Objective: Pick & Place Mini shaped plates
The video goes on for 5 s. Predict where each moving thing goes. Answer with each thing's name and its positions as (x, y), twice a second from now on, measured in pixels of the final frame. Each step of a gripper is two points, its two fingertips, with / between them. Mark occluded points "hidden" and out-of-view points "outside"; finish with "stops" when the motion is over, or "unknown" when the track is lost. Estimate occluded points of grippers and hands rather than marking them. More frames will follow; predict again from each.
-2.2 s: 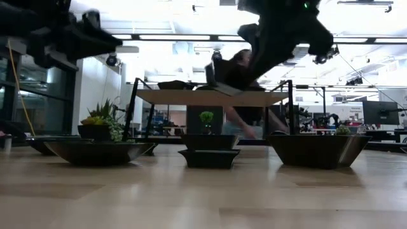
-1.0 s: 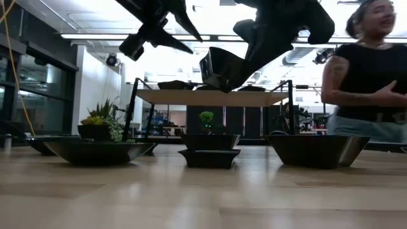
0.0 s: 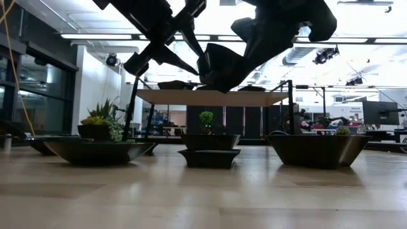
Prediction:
black square mini plate: (221, 67) (221, 67) (221, 68) (221, 67) (221, 62) (203, 43) (183, 38) (178, 51) (178, 65) (177, 74) (176, 75)
robot's left gripper: (204, 67)/(195, 76) (204, 66)/(195, 75) (201, 70)/(198, 73) (198, 73)/(198, 73) (198, 73)/(198, 73) (183, 56)/(183, 56) (165, 41)/(165, 41) (162, 55)/(162, 55) (164, 71)/(164, 71) (161, 74)/(161, 74) (160, 74)/(160, 74)
robot's right gripper: (243, 72)/(243, 72) (244, 72)/(243, 72) (244, 72)/(243, 72) (244, 71)/(240, 71) (236, 43)/(229, 42) (250, 13)/(249, 14) (256, 21)/(255, 22) (259, 24)/(257, 25) (260, 26)/(258, 26) (262, 28)/(261, 29) (262, 28)/(261, 29)

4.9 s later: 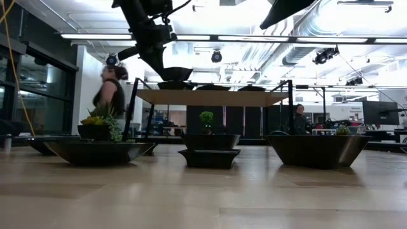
black square mini plate: (176, 74) (175, 80) (174, 86) stops
robot's left gripper: (160, 74)/(160, 74) (161, 73)/(159, 75) (160, 72)/(157, 74) (154, 59)/(151, 60) (140, 61)/(135, 62) (99, 93)/(94, 95) (77, 112)/(72, 114) (69, 116)/(67, 117) (62, 120)/(59, 122) (55, 124)/(55, 125) (54, 134)/(55, 134)
robot's right gripper: (263, 28)/(261, 29) (263, 28)/(261, 29) (263, 28)/(261, 29) (264, 30)/(263, 31) (272, 50)/(272, 50) (279, 56)/(280, 55) (280, 56)/(281, 56) (286, 87)/(287, 85) (291, 105)/(292, 101) (291, 113)/(291, 109) (286, 108)/(287, 104)

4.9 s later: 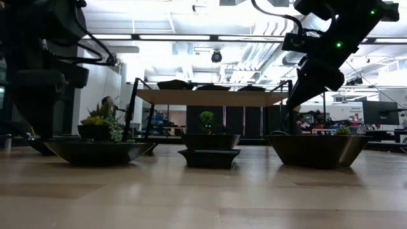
black rounded mini plate: (56, 146) (56, 146) (56, 146) (56, 146) (67, 138) (100, 99) (119, 60) (136, 42) (149, 40) (153, 45) (154, 45)
robot's left gripper: (49, 135)/(50, 135) (53, 140)/(55, 140) (60, 141)/(62, 141) (60, 141)/(60, 141) (76, 126)/(76, 126) (104, 90)/(104, 90) (116, 49)/(116, 49) (128, 12)/(128, 12) (138, 29)/(138, 29) (143, 31)/(143, 31) (144, 31)/(144, 31)
robot's right gripper: (287, 109)/(287, 105) (284, 107)/(285, 103) (284, 107)/(285, 103) (284, 107)/(285, 103) (284, 107)/(285, 104) (286, 107)/(286, 104) (271, 85)/(271, 85) (230, 24)/(233, 27) (198, 18)/(206, 23) (172, 23)/(181, 26) (166, 33)/(174, 36)

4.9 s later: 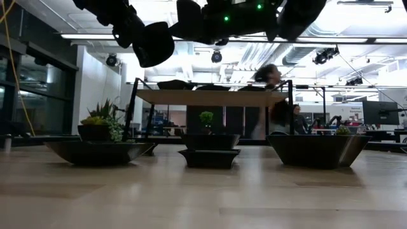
black rounded mini plate: (154, 45) (154, 45) (154, 46) (154, 45) (155, 46) (172, 51) (208, 45) (221, 48) (218, 61) (217, 65) (217, 69)
robot's left gripper: (144, 31)/(144, 31) (144, 31)/(144, 31) (144, 31)/(144, 31) (146, 32)/(146, 32) (151, 31)/(151, 34) (147, 14)/(148, 24) (126, 4)/(126, 16) (123, 15)/(122, 26) (121, 23)/(119, 35) (116, 31)/(114, 42) (116, 32)/(114, 42)
robot's right gripper: (167, 31)/(176, 33) (167, 38)/(174, 41) (167, 38)/(171, 40) (169, 40)/(170, 40) (170, 43)/(170, 43) (180, 54)/(180, 54) (222, 40)/(222, 40) (227, 40)/(227, 40) (215, 60)/(215, 60) (213, 62)/(213, 62) (212, 63)/(212, 63)

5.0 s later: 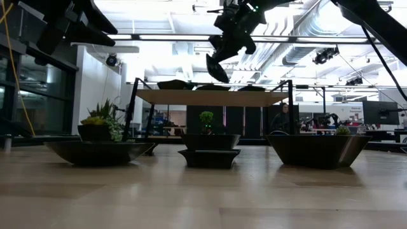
black rounded mini plate: (217, 69) (219, 75) (220, 82) (222, 88) stops
robot's left gripper: (116, 32)/(114, 42) (116, 32)/(114, 43) (116, 32)/(114, 43) (116, 32)/(114, 43) (116, 32)/(114, 43) (116, 35)/(113, 46) (115, 39)/(111, 50) stops
robot's right gripper: (212, 63)/(212, 63) (210, 75)/(210, 75) (210, 76)/(210, 76) (213, 77)/(210, 76) (220, 48)/(218, 49) (234, 39)/(230, 43) (262, 82)/(255, 87) (251, 133)/(242, 130) (235, 138)/(226, 133) (230, 140)/(222, 135) (231, 140)/(222, 136)

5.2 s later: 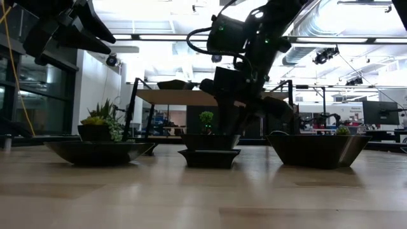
black rounded mini plate: hidden hidden hidden hidden hidden hidden (205, 103) (206, 61) (215, 60) (220, 70) (218, 64)
robot's right gripper: (230, 141)/(221, 137) (228, 144)/(220, 139) (230, 150)/(222, 144) (225, 147)/(221, 144) (222, 145)/(222, 145) (215, 131)/(215, 131) (215, 103)/(215, 103) (214, 53)/(214, 53) (210, 53)/(210, 53) (214, 65)/(214, 65) (208, 50)/(208, 50)

